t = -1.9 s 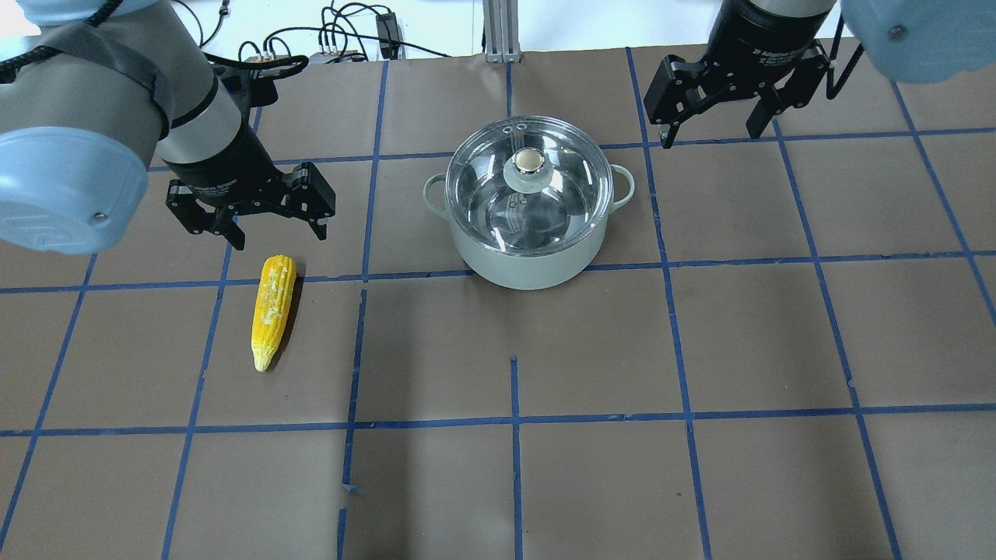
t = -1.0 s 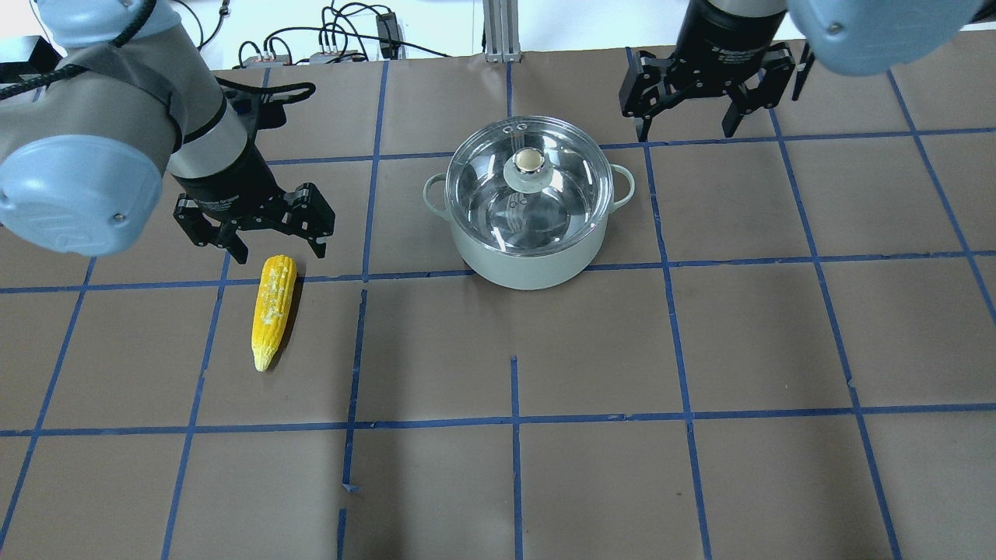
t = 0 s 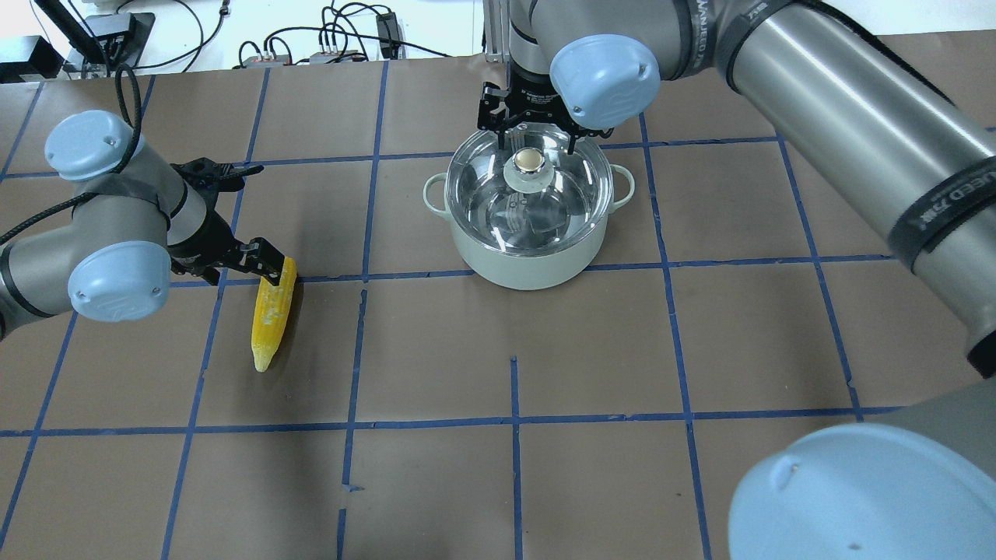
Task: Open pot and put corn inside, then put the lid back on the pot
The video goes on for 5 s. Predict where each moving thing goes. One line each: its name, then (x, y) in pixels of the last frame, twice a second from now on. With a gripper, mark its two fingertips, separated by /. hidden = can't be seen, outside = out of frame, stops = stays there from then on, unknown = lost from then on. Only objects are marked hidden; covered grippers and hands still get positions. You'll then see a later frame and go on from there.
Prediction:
yellow corn cob: (272, 311) (272, 311) (272, 311) (271, 310) (265, 305) (237, 279) (300, 229) (416, 193) (454, 181) (478, 173) (495, 167)
glass pot lid: (529, 182) (529, 182) (529, 182) (526, 180) (527, 171) (581, 139) (670, 117) (700, 126) stops
robot's left gripper: (219, 280)/(275, 280) (229, 280)/(283, 280) (244, 281)/(296, 284) (253, 282)/(298, 283) (261, 275)/(282, 275) (233, 246)/(246, 246) (290, 195)/(302, 193) (410, 156)/(422, 155) (474, 144)/(486, 144) (484, 136)/(495, 135) (489, 135)/(500, 134)
robot's right gripper: (505, 145)/(567, 150) (492, 160)/(553, 165) (496, 163)/(550, 168) (508, 163)/(544, 166) (509, 151)/(543, 153) (562, 112)/(598, 113) (652, 96)/(687, 94) (689, 104)/(723, 102) stops

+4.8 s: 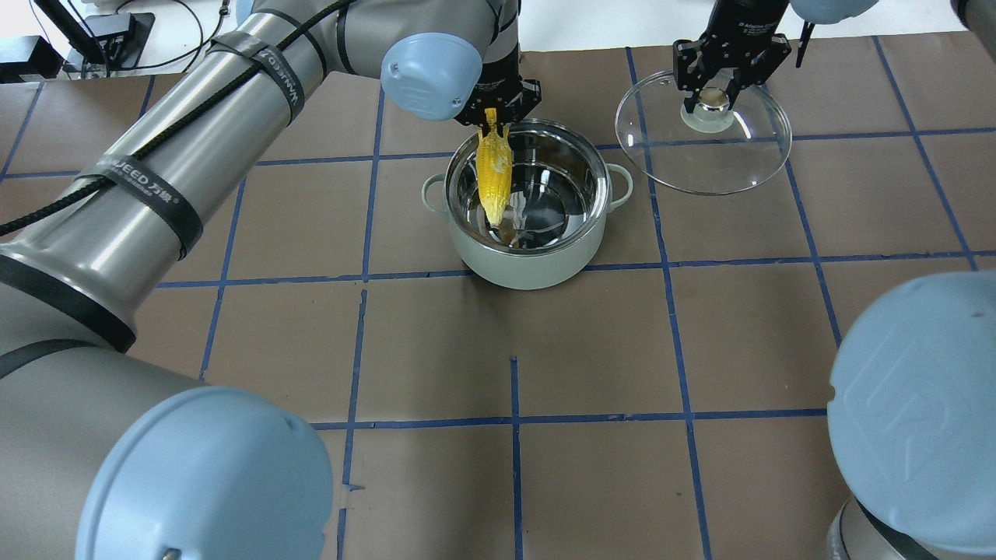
yellow corn cob: (493, 168) (498, 166) (504, 166) (521, 187) (531, 199) stops
glass pot lid: (703, 129) (703, 128) (701, 127) (693, 121) (664, 123) (609, 135) (555, 147) (541, 159) (529, 171) (524, 178) (525, 180)
robot's left gripper: (487, 135)/(498, 135) (492, 132)/(503, 131) (485, 134)/(514, 131) (469, 136)/(528, 130) (391, 120)/(454, 119) (299, 129)/(367, 130) (242, 167)/(316, 166) (234, 182)/(309, 179) (231, 202)/(307, 199) stops
robot's right gripper: (689, 109)/(723, 107) (688, 108)/(722, 106) (688, 107)/(722, 105) (688, 104)/(722, 102) (647, 95)/(682, 95) (566, 111)/(602, 112) (528, 131)/(562, 134) (515, 149)/(548, 153) (510, 159)/(543, 165) stops

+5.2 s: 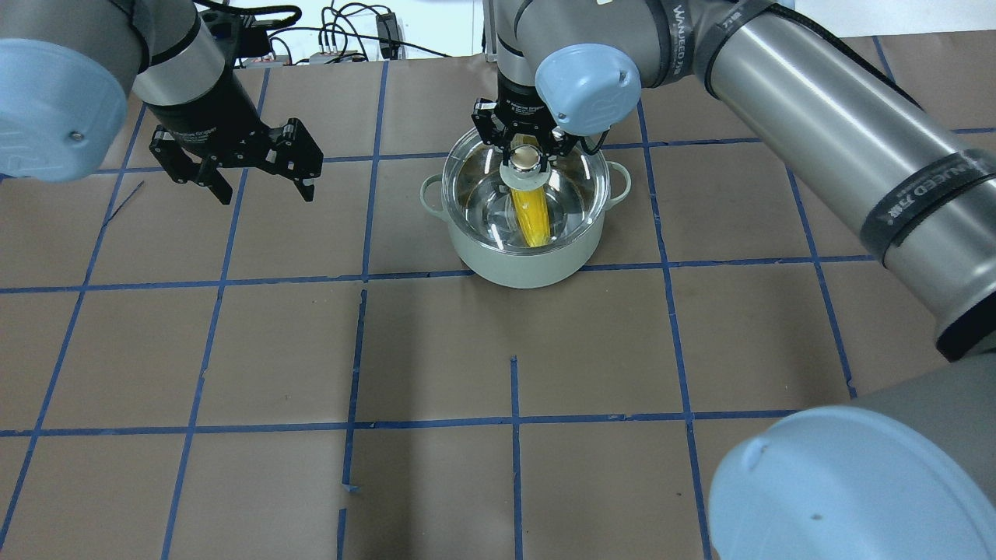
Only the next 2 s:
robot's right gripper: (510, 162)/(542, 167) (507, 154)/(556, 162) (557, 119)/(622, 123) (659, 120)/(733, 113) (705, 164)/(789, 155)

